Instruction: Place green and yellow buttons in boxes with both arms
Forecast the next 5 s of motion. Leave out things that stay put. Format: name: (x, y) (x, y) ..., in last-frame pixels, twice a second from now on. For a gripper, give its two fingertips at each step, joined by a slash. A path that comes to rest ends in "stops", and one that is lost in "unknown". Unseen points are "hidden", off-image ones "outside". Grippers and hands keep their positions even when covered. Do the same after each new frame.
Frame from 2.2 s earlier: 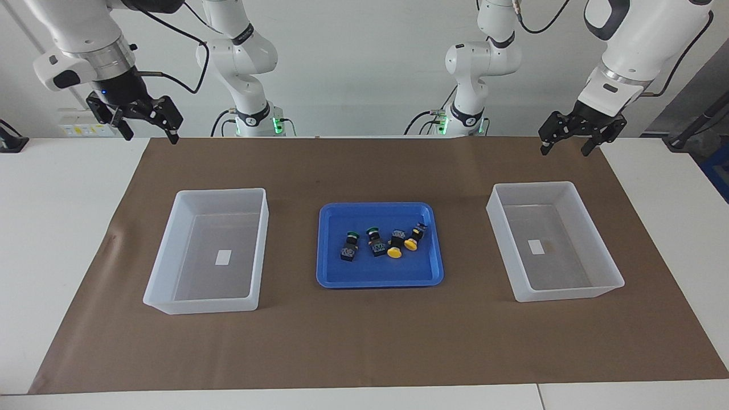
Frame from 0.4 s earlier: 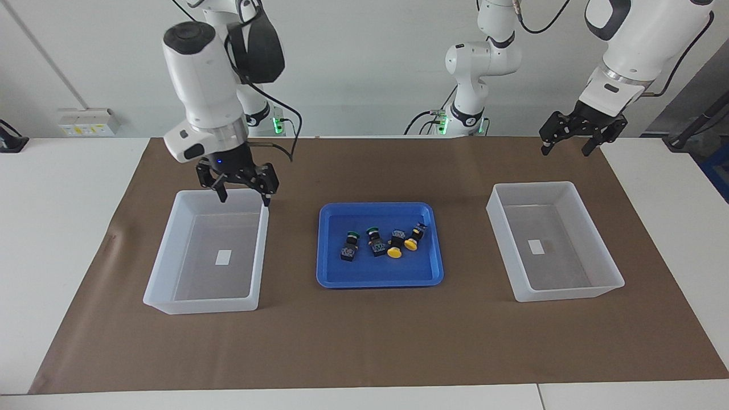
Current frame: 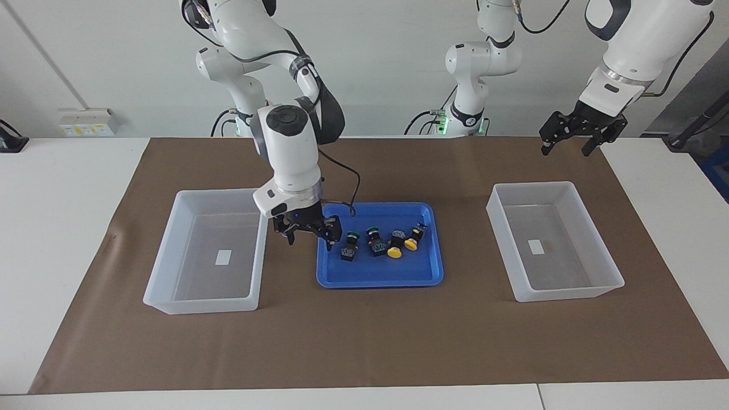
green push button: (350, 247) (350, 247) (350, 247) (347, 246) (314, 239) (229, 234) (192, 250) (200, 266) (205, 275) stops
yellow push button: (415, 237) (415, 237) (415, 237) (415, 237) (415, 237) (415, 237) (415, 237) (414, 237) (412, 236) (436, 228) (502, 230)
robot's left gripper: (548, 152)/(585, 152) (542, 153)/(581, 154) (513, 165)/(551, 168) (480, 183)/(516, 190) (438, 200)/(471, 210) (425, 210)/(456, 220) (409, 221)/(437, 232) (402, 224)/(427, 234) (409, 230)/(419, 234) (431, 222)/(442, 225) (497, 220)/(510, 224)
robot's right gripper: (291, 243)/(326, 249) (326, 246)/(359, 251) (334, 248)/(364, 252) (342, 251)/(356, 254) (314, 240)/(329, 244) (221, 236)/(238, 237) (183, 252)/(201, 252) (193, 272)/(210, 271) (190, 273)/(217, 273) (184, 262)/(223, 260) (257, 250)/(294, 242)

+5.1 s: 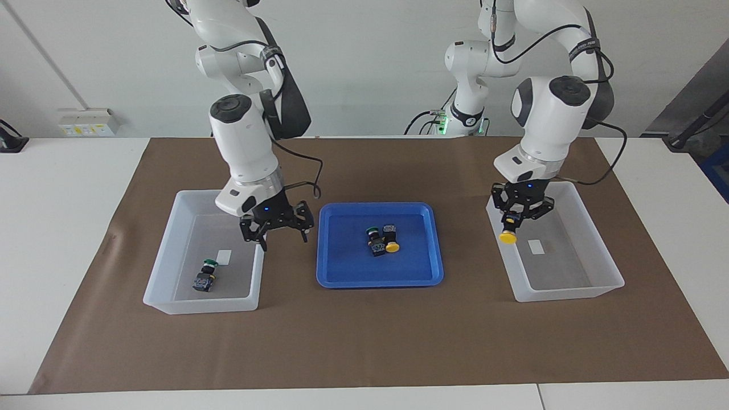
green push button: (376, 241) (376, 241) (376, 241) (375, 241) (375, 242) (374, 245) (319, 239) (258, 234) (205, 231) (218, 237) (222, 240)
yellow push button: (510, 230) (564, 231) (597, 234) (597, 241) (593, 248) (588, 256) (562, 267) (555, 271) stops
robot's left gripper: (507, 221)/(520, 225) (562, 222)/(576, 225) (587, 226)/(601, 227) (587, 234)/(600, 234) (584, 241)/(597, 241) (578, 249)/(591, 249) (554, 260)/(566, 260) (539, 265)/(559, 265) (542, 261)/(575, 260) (549, 238)/(584, 238) (514, 223)/(549, 221)
robot's right gripper: (268, 249)/(305, 241) (342, 240)/(375, 230) (356, 243)/(385, 233) (361, 246)/(378, 241) (362, 244)/(382, 238) (367, 245)/(377, 242) (323, 236)/(335, 234) (206, 235)/(219, 234) (198, 227)/(210, 223) (209, 236)/(220, 231) (195, 240)/(229, 232)

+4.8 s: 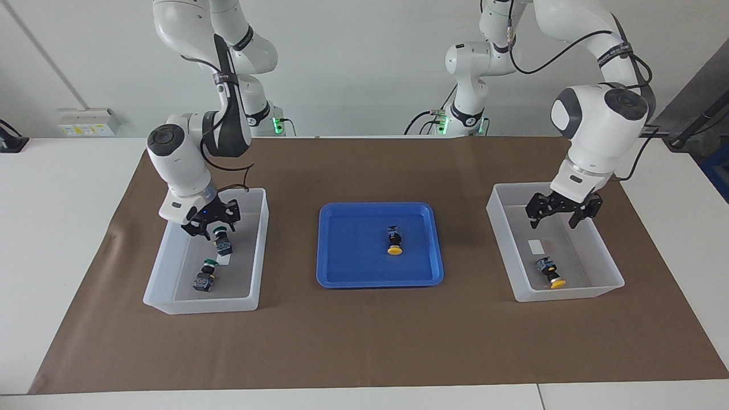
yellow push button: (394, 240) (394, 240) (394, 240) (394, 240) (403, 240) (449, 241) (532, 249) (582, 256) (573, 267) (563, 268) (561, 269)
robot's left gripper: (536, 226)/(572, 225) (481, 222)/(516, 220) (427, 223)/(460, 221) (384, 237)/(414, 237) (385, 235)/(398, 235) (437, 234)/(448, 233) (532, 246)/(544, 244) (567, 251)/(577, 248) (558, 262)/(568, 259) (551, 261)/(562, 260) (550, 263)/(562, 262)
robot's right gripper: (209, 238)/(231, 230) (176, 239)/(214, 235) (142, 201)/(181, 204) (114, 142)/(155, 146) (115, 137)/(155, 141) (115, 139)/(155, 144) (118, 141)/(159, 145) (124, 141)/(165, 145) stops

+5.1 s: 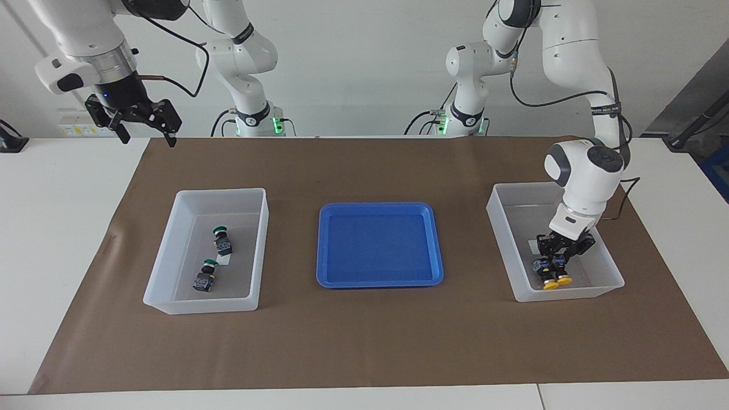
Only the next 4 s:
robot's left gripper: (549, 263)/(566, 262) (553, 251)/(587, 250) (545, 211)/(582, 211) (544, 180)/(583, 179) (552, 171)/(593, 171) (552, 160)/(592, 160) (550, 158)/(590, 158) (550, 153)/(590, 153) (547, 151)/(587, 151)

